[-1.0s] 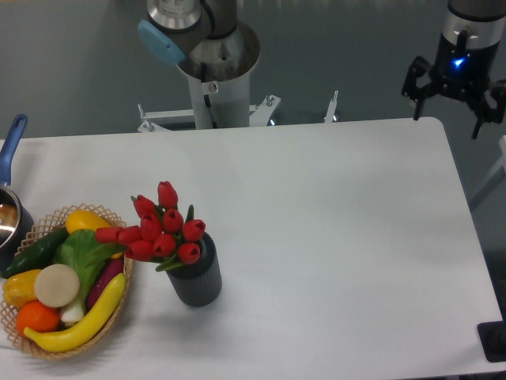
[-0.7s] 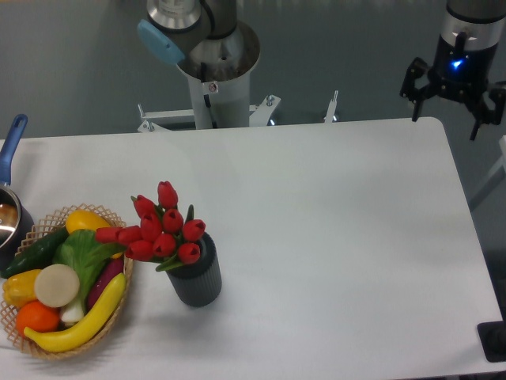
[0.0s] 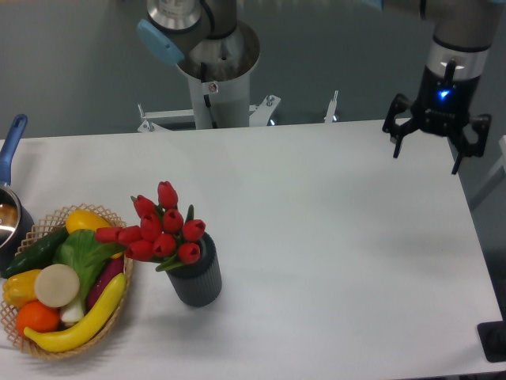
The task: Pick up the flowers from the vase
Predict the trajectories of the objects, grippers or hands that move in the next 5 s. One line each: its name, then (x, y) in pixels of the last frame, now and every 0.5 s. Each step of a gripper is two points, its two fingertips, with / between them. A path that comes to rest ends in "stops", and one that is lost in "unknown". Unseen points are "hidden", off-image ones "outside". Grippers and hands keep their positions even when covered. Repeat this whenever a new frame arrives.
gripper: (449, 171)/(396, 156) (419, 201)/(367, 185) (360, 216)/(312, 194) (306, 216)/(268, 187) (241, 227)/(213, 192) (213, 233)/(186, 195) (204, 240)/(178, 201) (200, 253)/(174, 213) (192, 261)/(166, 220) (185, 258)/(166, 229) (181, 255)/(169, 236)

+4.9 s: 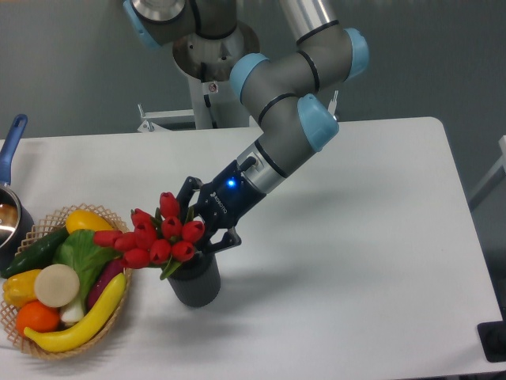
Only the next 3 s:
red tulip bouquet: (157, 241) (156, 235) (152, 222) (147, 205) (148, 181) (168, 158) (299, 165)
gripper: (180, 255)/(168, 235) (180, 251)/(167, 231) (178, 237)/(162, 217) (171, 223)/(153, 202) (161, 198)/(140, 175) (191, 180)/(166, 158) (322, 182)/(294, 166)

